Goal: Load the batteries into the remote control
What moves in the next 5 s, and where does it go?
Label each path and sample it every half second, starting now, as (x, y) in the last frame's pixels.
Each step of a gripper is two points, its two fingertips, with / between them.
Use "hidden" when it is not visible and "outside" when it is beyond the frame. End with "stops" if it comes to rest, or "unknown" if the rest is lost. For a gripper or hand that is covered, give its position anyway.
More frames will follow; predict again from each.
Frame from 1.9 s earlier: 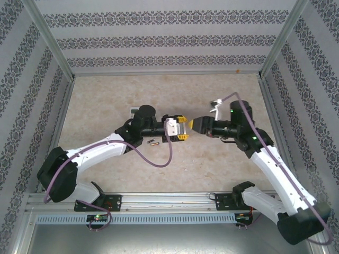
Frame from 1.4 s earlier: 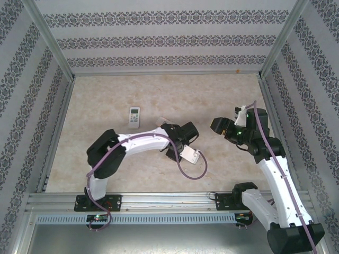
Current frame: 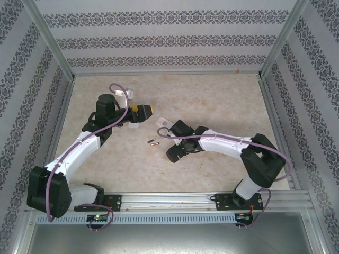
robot's left gripper: (141, 108)/(153, 108) (140, 115)/(152, 115) (140, 115)/(152, 116) (139, 118)/(151, 118) (139, 118)/(151, 118) (140, 119)/(152, 119) (143, 117)/(157, 115) (152, 120)/(164, 120) (152, 122)/(163, 123) stops
robot's right gripper: (172, 156)/(185, 147) (173, 157)/(181, 150) (174, 149)/(182, 143) (169, 127)/(178, 122) (172, 129)/(180, 124) (170, 132)/(180, 125) (176, 129)/(187, 125) (174, 126)/(182, 129) (175, 127)/(181, 130) (177, 127)/(182, 129) (181, 125)/(185, 127)

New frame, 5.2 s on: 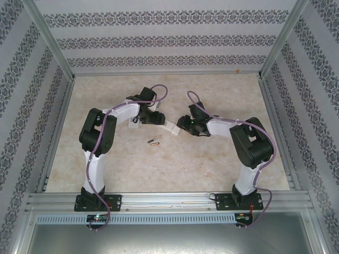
robot's left gripper: (152, 122)/(162, 123) (152, 122)/(162, 123) (152, 122)/(162, 123) (152, 122)/(162, 123) (152, 122)/(162, 123) (152, 122)/(162, 123) (152, 122)/(162, 123) (152, 122)/(162, 123) (153, 122)/(162, 123) (152, 123)/(163, 123) (134, 116)/(146, 111)
robot's right gripper: (179, 125)/(186, 129) (175, 128)/(184, 132) (176, 128)/(183, 132) (180, 124)/(183, 126) (177, 125)/(183, 129) (176, 126)/(180, 128) (178, 125)/(180, 127) (180, 127)/(183, 129) (178, 126)/(181, 129) (175, 125)/(181, 128) (162, 122)/(175, 115)

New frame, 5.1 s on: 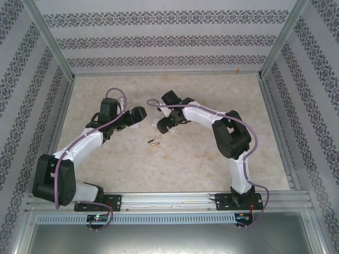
white remote control with coloured buttons: (164, 125) (163, 124) (149, 123) (147, 118) (153, 111) (158, 113) (166, 114) stops
white battery cover: (172, 128) hidden (154, 131) (150, 126) (152, 118) hidden hidden hidden hidden hidden hidden
robot's left gripper: (132, 119)/(145, 113) (131, 121)/(143, 114) (141, 119)/(148, 113) (143, 117)/(144, 116) (153, 102)/(155, 102) (157, 105)/(160, 105) (165, 107)/(173, 109) (130, 95)/(148, 93) (128, 108)/(145, 108) (129, 112)/(141, 113) (132, 115)/(134, 115)
robot's right gripper: (163, 128)/(175, 120) (165, 131)/(171, 126) (151, 131)/(157, 130) (146, 131)/(155, 130) (181, 128)/(195, 129) (194, 132)/(209, 134) (196, 134)/(211, 136) (193, 134)/(209, 137) (189, 135)/(204, 138) stops

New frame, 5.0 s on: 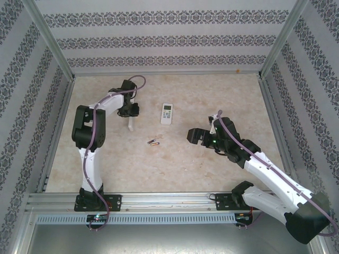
white remote control with grey buttons: (131, 119) (142, 103) (147, 95) (147, 99) (149, 102) (147, 100) (145, 96) (144, 94) (146, 102) (146, 104) (153, 108)
white battery cover: (131, 127) (145, 112) (153, 104) (154, 109) (155, 112) (160, 116) (165, 121) (173, 124) (186, 124) (192, 123) hidden
robot's left gripper: (132, 115)/(134, 115) (143, 95)/(145, 93) (146, 86)/(147, 84) (147, 89)/(147, 88) (148, 92)/(148, 91) (149, 91)/(150, 90) (150, 92)/(151, 91) (141, 82)/(143, 81) (144, 91)/(146, 90) (144, 93)/(145, 92) (153, 98)/(154, 97)
robot's right gripper: (189, 134)/(205, 138) (162, 119)/(174, 123) (144, 103)/(149, 108) (151, 104)/(152, 106) (154, 108)/(156, 111) (158, 111)/(160, 114) (162, 115)/(163, 116) (176, 126)/(177, 126) (192, 125)/(192, 125) (198, 128)/(201, 132) (165, 121)/(178, 113)

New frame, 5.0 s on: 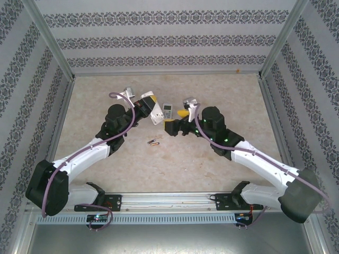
white remote control with grey buttons: (153, 108) (153, 108) (165, 115) (165, 159) stops
robot's left gripper: (153, 98)/(154, 97) (154, 98)/(155, 97) (131, 103)/(146, 100) (124, 117)/(141, 118) (125, 122)/(143, 124) (124, 124)/(142, 126) (116, 127)/(135, 128) (117, 128)/(136, 128) (118, 128)/(137, 129) (129, 127)/(145, 129) (133, 131)/(148, 132)
robot's right gripper: (164, 121)/(178, 113) (151, 121)/(161, 113) (168, 128)/(172, 121) (174, 165)/(174, 157) (174, 164)/(174, 151) (156, 145)/(161, 137) (152, 145)/(156, 138) (153, 147)/(156, 142) (156, 145)/(156, 144) (173, 139)/(173, 139) (179, 152)/(179, 152)

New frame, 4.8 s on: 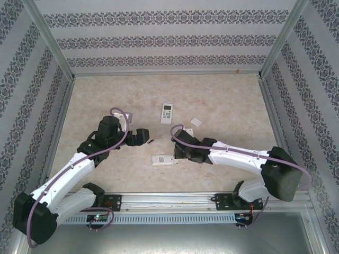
robot's left gripper: (132, 131)/(148, 132) (133, 130)/(149, 131) (133, 130)/(149, 131) (134, 131)/(149, 132) (136, 140)/(151, 141) (144, 150)/(155, 151) (146, 155)/(157, 156) (147, 160)/(157, 159) (146, 161)/(155, 160) (146, 160)/(156, 159) (143, 154)/(155, 154)
robot's right gripper: (180, 149)/(180, 149) (178, 156)/(178, 156) (176, 157)/(177, 157) (176, 158)/(179, 158) (175, 157)/(179, 157) (176, 154)/(178, 154) (177, 155)/(178, 155) (175, 157)/(176, 157) (175, 158)/(176, 158) (176, 153)/(180, 153) (179, 159)/(180, 159)

